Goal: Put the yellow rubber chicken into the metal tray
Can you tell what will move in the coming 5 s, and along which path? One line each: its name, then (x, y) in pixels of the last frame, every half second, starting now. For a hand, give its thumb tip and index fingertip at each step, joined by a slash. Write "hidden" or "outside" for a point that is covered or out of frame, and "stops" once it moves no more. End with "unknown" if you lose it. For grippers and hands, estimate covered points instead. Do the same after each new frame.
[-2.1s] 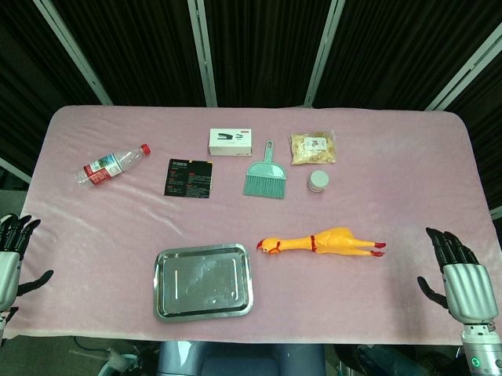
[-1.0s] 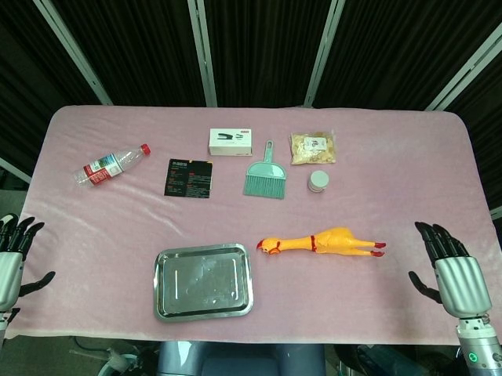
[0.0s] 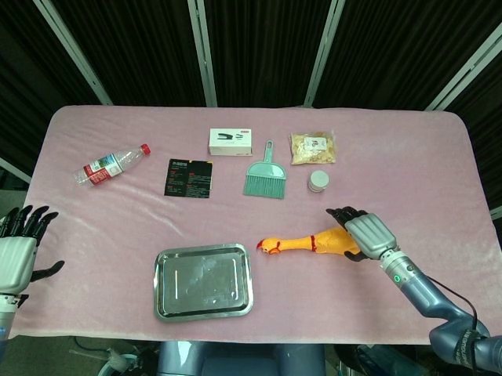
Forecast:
yellow rubber chicken: (324, 243) (324, 243) (323, 243) (319, 239) (307, 238) (284, 239) (259, 224) (240, 214) (242, 209) (245, 211) (246, 213)
left robot hand: (64, 262)/(57, 213) (67, 261)/(62, 212) (64, 262)/(58, 214) (75, 259)/(72, 214) (115, 249)/(117, 210) (170, 240)/(173, 198) (216, 233)/(211, 192) (239, 230)/(236, 197) (241, 222)/(243, 194) (244, 219)/(247, 193) (245, 221)/(249, 193)
right robot hand: (345, 253)/(326, 210) (351, 256)/(334, 216) (348, 255)/(336, 226) (344, 251)/(336, 224) (334, 252)/(326, 224) (311, 253)/(302, 223) (286, 238)/(279, 209) (268, 229)/(262, 199) (269, 225)/(264, 195) (273, 228)/(267, 197) (273, 229)/(266, 198)

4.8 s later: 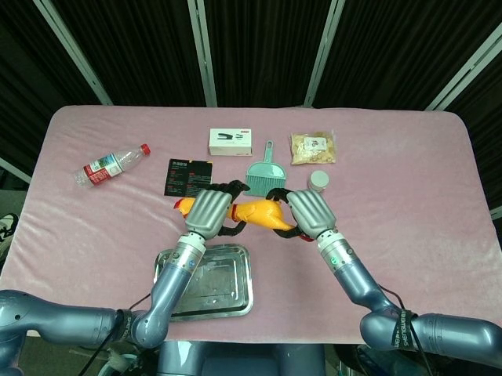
left robot hand: (245, 222)/(249, 189) (246, 219)/(249, 199) (245, 217)/(249, 197) (244, 224)/(248, 193) (248, 222)/(251, 196) (248, 220)/(252, 196) (251, 224)/(252, 188) (252, 223)/(253, 195) (253, 221)/(254, 198) (247, 224)/(247, 184) (221, 224)/(214, 172)
right robot hand: (274, 230)/(267, 198) (271, 229)/(266, 197) (271, 228)/(266, 197) (275, 225)/(269, 195) (272, 229)/(267, 197) (272, 228)/(267, 197) (275, 227)/(269, 197) (272, 229)/(267, 198) (271, 229)/(265, 198) (277, 227)/(272, 196) (282, 233)/(277, 203)

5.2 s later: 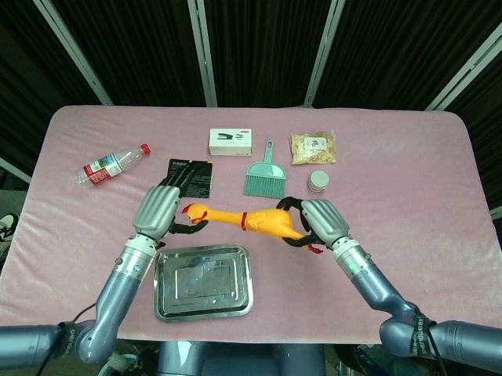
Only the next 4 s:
yellow rubber chicken: (255, 222) (240, 262) (223, 280) (206, 281) (196, 285) (199, 290) stops
left robot hand: (206, 222)/(195, 170) (158, 219)/(150, 166) (144, 220)/(134, 170) (142, 219)/(132, 170) (141, 217)/(130, 169) (139, 216)/(127, 168) (135, 212)/(122, 163) (116, 221)/(104, 174) (96, 246)/(85, 199)
right robot hand: (283, 238)/(277, 208) (270, 273)/(259, 244) (253, 288)/(240, 260) (235, 290)/(224, 262) (228, 295)/(212, 261) (238, 301)/(208, 253) (246, 282)/(227, 228) (318, 226)/(315, 195) (381, 245)/(383, 214)

